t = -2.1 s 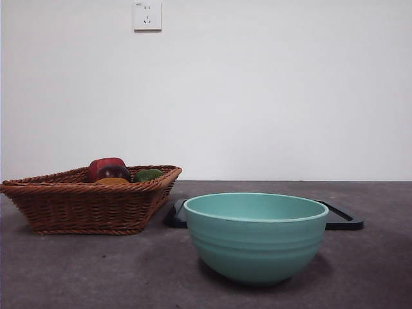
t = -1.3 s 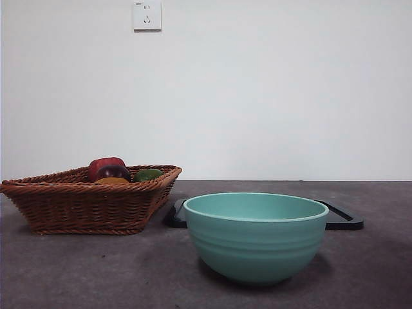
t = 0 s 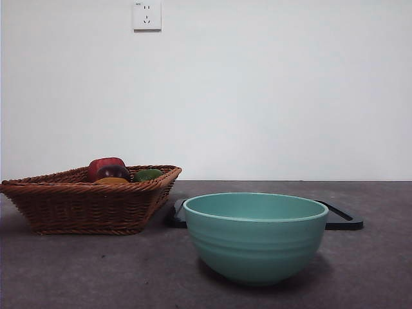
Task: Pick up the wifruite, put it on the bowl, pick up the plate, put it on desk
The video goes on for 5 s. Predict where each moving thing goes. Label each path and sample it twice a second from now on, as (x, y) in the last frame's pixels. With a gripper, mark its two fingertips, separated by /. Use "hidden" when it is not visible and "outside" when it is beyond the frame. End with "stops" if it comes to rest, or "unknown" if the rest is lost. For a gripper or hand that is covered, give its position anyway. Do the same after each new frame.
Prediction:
left gripper: outside outside outside outside outside outside (41, 52)/(101, 15) (57, 106)/(123, 75) (69, 159)/(133, 149) (78, 193)/(136, 188) (82, 206)/(129, 203)

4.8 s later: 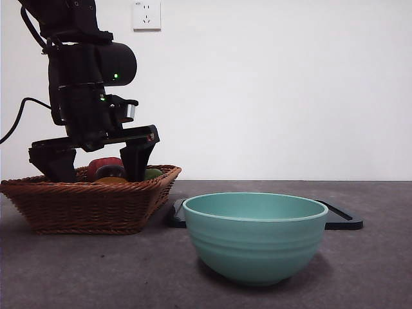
orange-brown fruit: (111, 194) (106, 193) (104, 142) (157, 82) (222, 108) (252, 182) (251, 215) (256, 235) (259, 240) stops
left gripper: (79, 205)/(135, 200) (86, 206)/(122, 205) (89, 154)/(130, 155) (145, 109)/(191, 99) (207, 132)/(263, 127) (235, 200)/(291, 208) (230, 231)/(286, 241) (223, 242)/(293, 252) (219, 205)/(303, 212) (215, 125)/(299, 106) outside

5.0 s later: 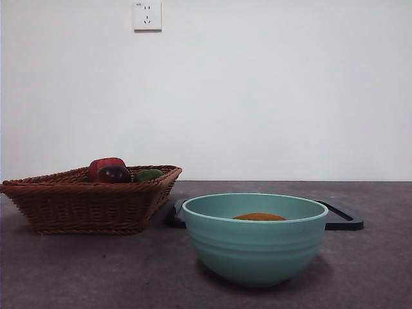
orange-brown fruit: (259, 240) (259, 240) (259, 240) (259, 240) (259, 240) (259, 240) (259, 240) (259, 240) (264, 239) (261, 207) hidden
teal bowl: (255, 238) (255, 238) (255, 238) (255, 238) (255, 238) (255, 238) (255, 238) (255, 238) (264, 238) (260, 206) (248, 177)
right gripper: outside outside outside outside outside (258, 44)/(321, 101) (280, 136)/(352, 164) (298, 218)/(367, 224) (308, 236)/(334, 236) (302, 201)/(308, 200) (282, 170)/(286, 170)

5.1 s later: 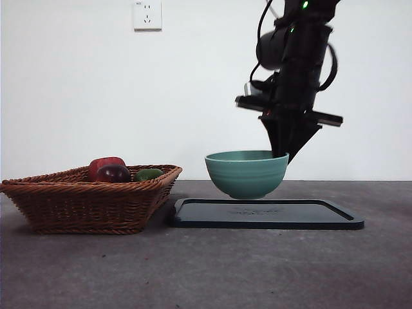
teal bowl: (247, 174) (246, 189) (246, 195) stops
left gripper: outside outside outside outside outside outside outside (208, 52)/(274, 0) (202, 110)/(266, 88) (215, 155)/(270, 150) (222, 171)/(274, 172)
right gripper: (279, 167)/(283, 167) (269, 167)/(301, 168) outside outside outside outside outside outside outside outside outside

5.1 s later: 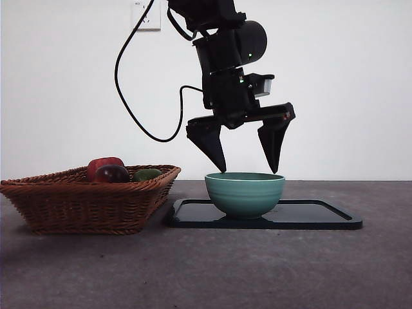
orange-brown fruit: hidden hidden hidden hidden (226, 135) (191, 57) (111, 64) (84, 146) (102, 185) (104, 193) (107, 193)
left gripper: (223, 173)/(275, 173) (224, 181)/(274, 182) (223, 194)/(265, 195) (225, 195)/(255, 197) (212, 137)/(244, 139) (177, 59)/(211, 59) (94, 66)/(133, 68) (67, 149)/(108, 151) (88, 187)/(125, 189) (83, 189)/(126, 190) (72, 140)/(131, 133)

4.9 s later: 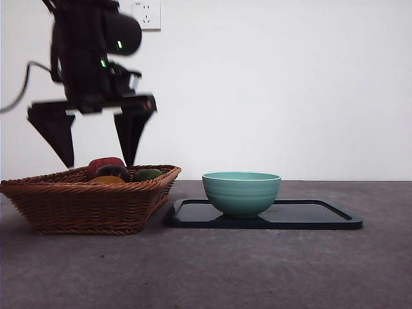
teal bowl: (242, 194) (242, 194) (242, 194) (242, 194) (242, 194) (242, 194) (242, 194) (242, 194) (248, 186) (262, 159) (268, 218)
left gripper: (71, 167)/(129, 168) (76, 36)/(135, 0) outside outside outside outside outside outside outside outside outside
right gripper: outside outside outside outside outside (260, 112)/(325, 129) (246, 150)/(300, 163) (259, 185)/(290, 190) (281, 181)/(285, 181) (300, 154)/(305, 154) (314, 212)/(321, 211)

